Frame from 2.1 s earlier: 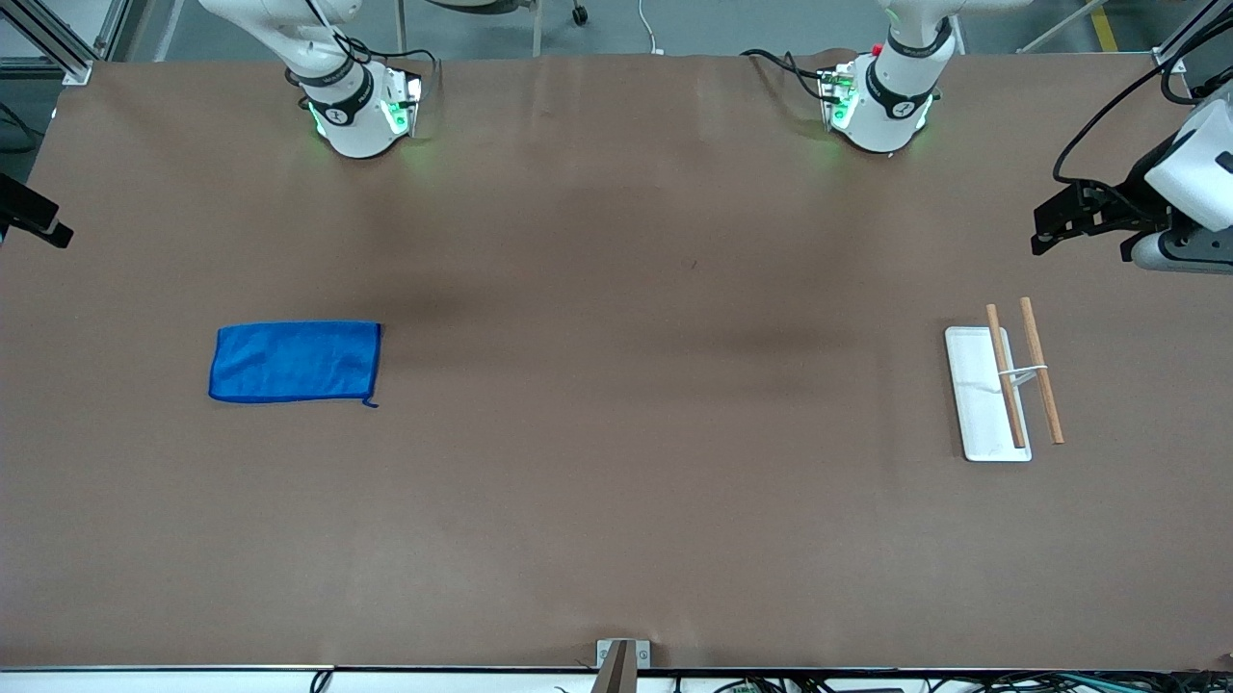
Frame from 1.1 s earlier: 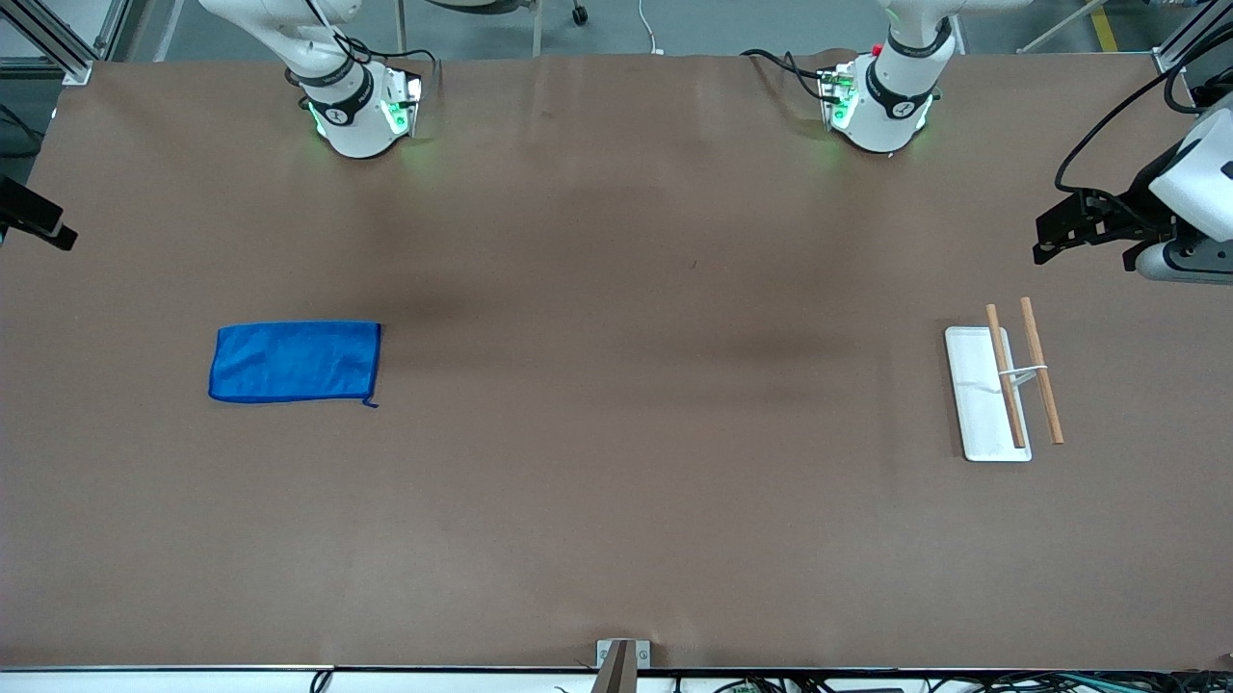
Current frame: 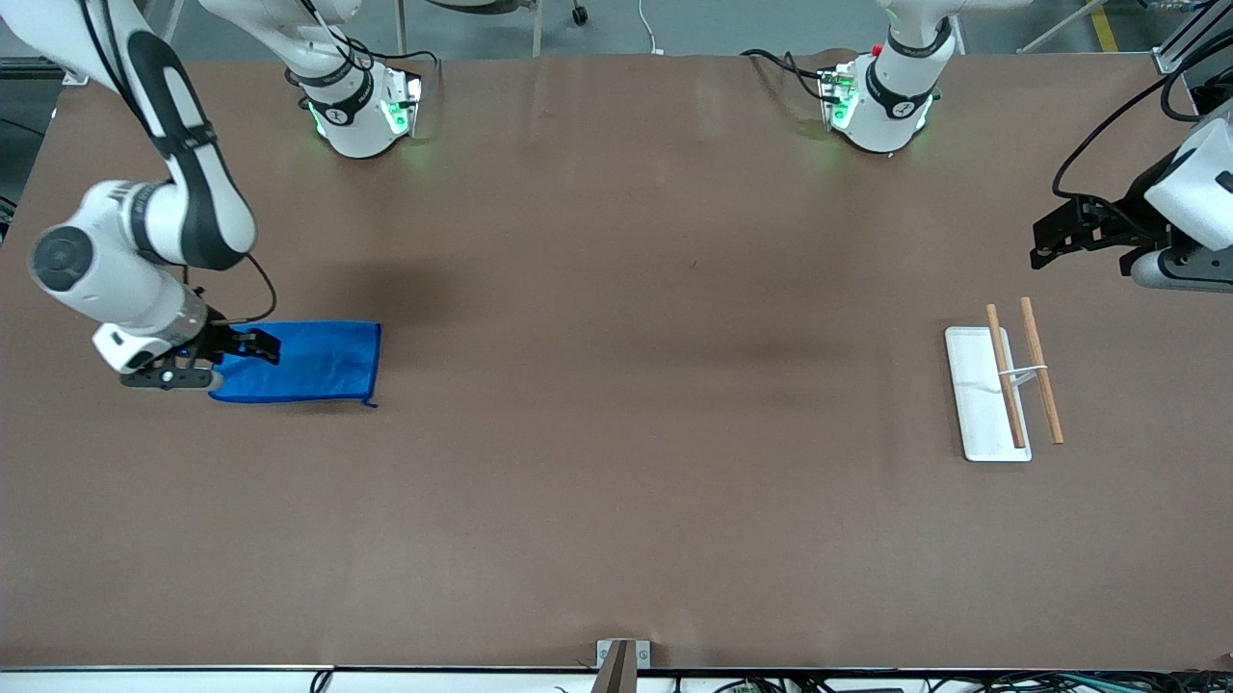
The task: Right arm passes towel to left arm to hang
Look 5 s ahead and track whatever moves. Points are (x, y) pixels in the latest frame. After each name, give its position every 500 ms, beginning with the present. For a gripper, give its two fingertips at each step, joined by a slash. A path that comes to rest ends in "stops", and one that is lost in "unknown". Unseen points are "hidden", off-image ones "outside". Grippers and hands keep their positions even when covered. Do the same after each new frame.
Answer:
blue towel: (295, 362) (295, 362) (298, 360) (302, 359) (308, 347) (388, 329) (518, 300) (654, 263) (714, 219) (742, 194) (740, 193)
robot's left gripper: (1037, 261)/(1118, 268) (1037, 263)/(1118, 270) (1035, 276)/(1115, 282) (1030, 283)/(1111, 291) (1034, 280)/(1115, 287) (1038, 274)/(1121, 281) (983, 255)/(1057, 270) (852, 210)/(893, 235) (797, 201)/(813, 225) (802, 207)/(798, 230) (809, 212)/(790, 233)
robot's right gripper: (220, 358)/(272, 359) (257, 363)/(304, 362) (270, 365)/(306, 364) (287, 361)/(293, 361) (281, 344)/(282, 344) (361, 325)/(362, 325) (503, 291)/(505, 291) (650, 245)/(651, 245) (719, 206)/(720, 205) (743, 181)/(744, 180) (745, 179)/(746, 178)

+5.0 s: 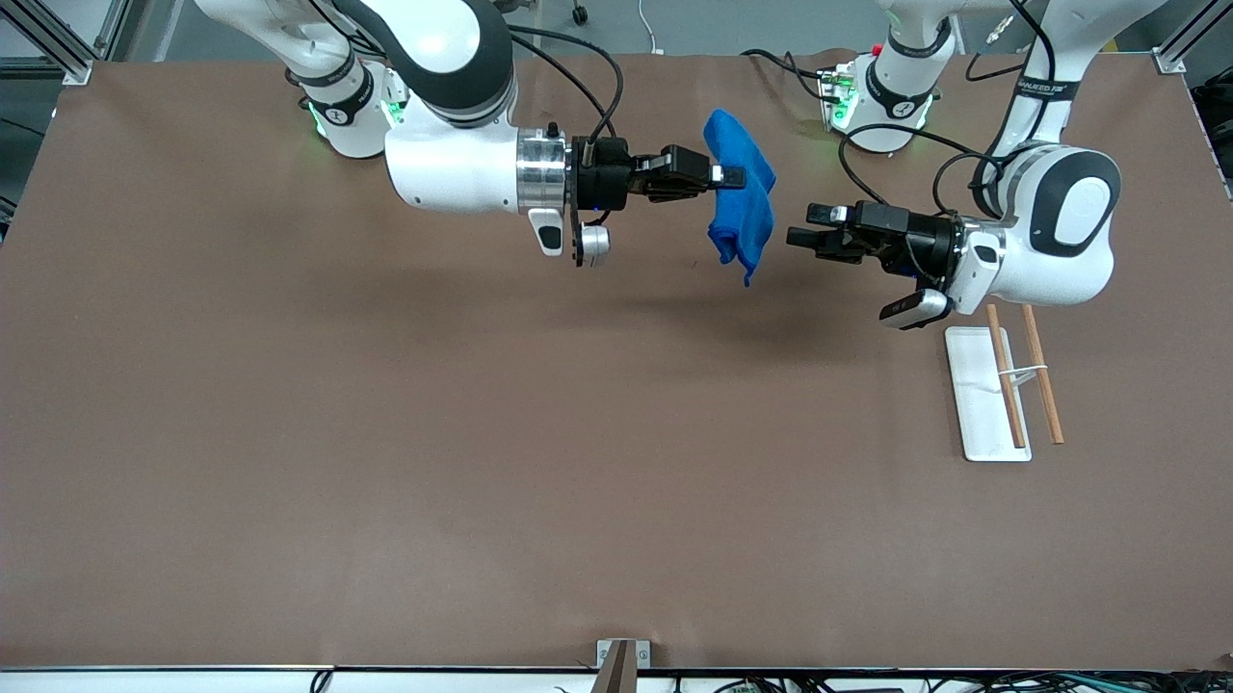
blue towel: (740, 193) (742, 189) (744, 185) (787, 220) (832, 257) (877, 294) (938, 337) (1000, 380) (1047, 383) (1037, 382) (1008, 383)
robot's left gripper: (809, 212)/(790, 233) (788, 217)/(768, 236) (769, 218)/(752, 233) (770, 231)/(768, 232) (792, 237)/(791, 238) (863, 253)/(863, 254) (952, 308)/(952, 309) (1058, 363)/(1059, 363) (1162, 370)/(1163, 370) (1147, 374)/(1156, 369) (1151, 389)/(1177, 384)
robot's right gripper: (745, 179)/(746, 178) (748, 174)/(749, 173) (751, 170)/(752, 170) (751, 170)/(752, 170) (747, 178)/(748, 177) (622, 275)/(645, 255) (403, 332)/(453, 316) (190, 327)/(256, 327) (51, 247)/(124, 254) outside/(62, 224) outside/(60, 224)

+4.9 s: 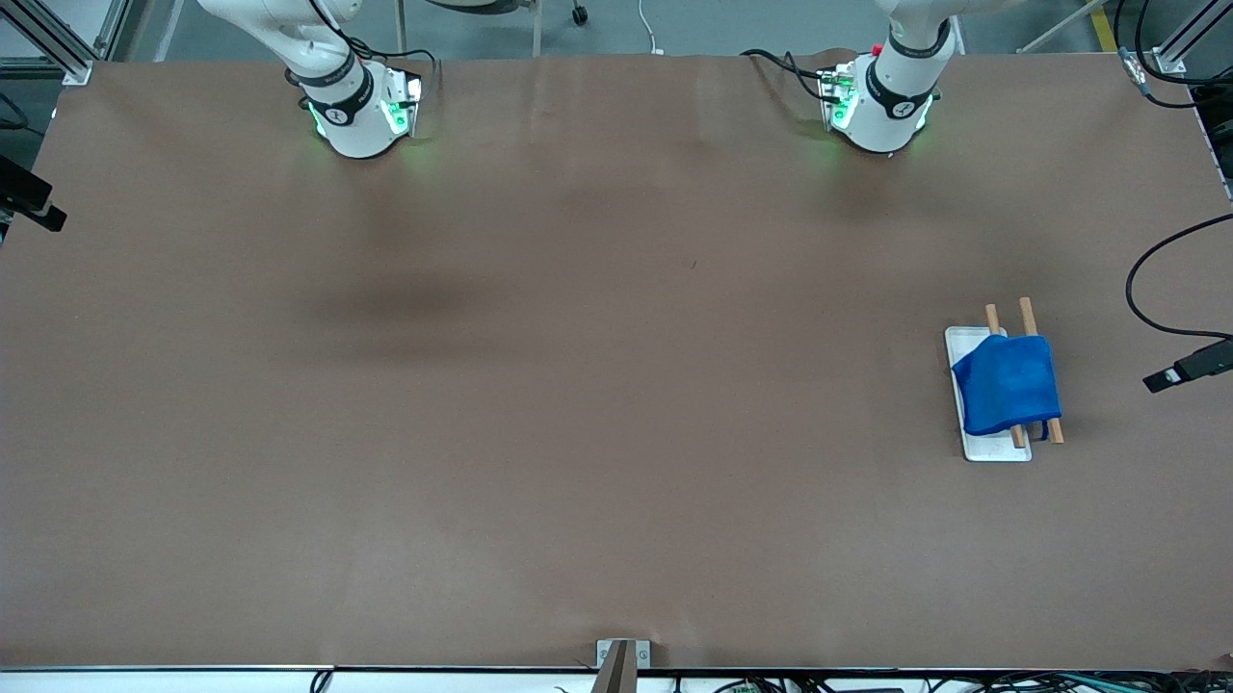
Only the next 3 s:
robot's left gripper: (1149, 388)/(1171, 381) (1122, 357)/(1183, 362) (1079, 258)/(1152, 266) (1085, 241)/(1165, 250) (1077, 238)/(1162, 241) stops
robot's right gripper: outside/(59, 224) outside/(77, 238) outside/(80, 239) outside/(80, 239) outside/(76, 240) outside/(58, 232) outside/(60, 231)

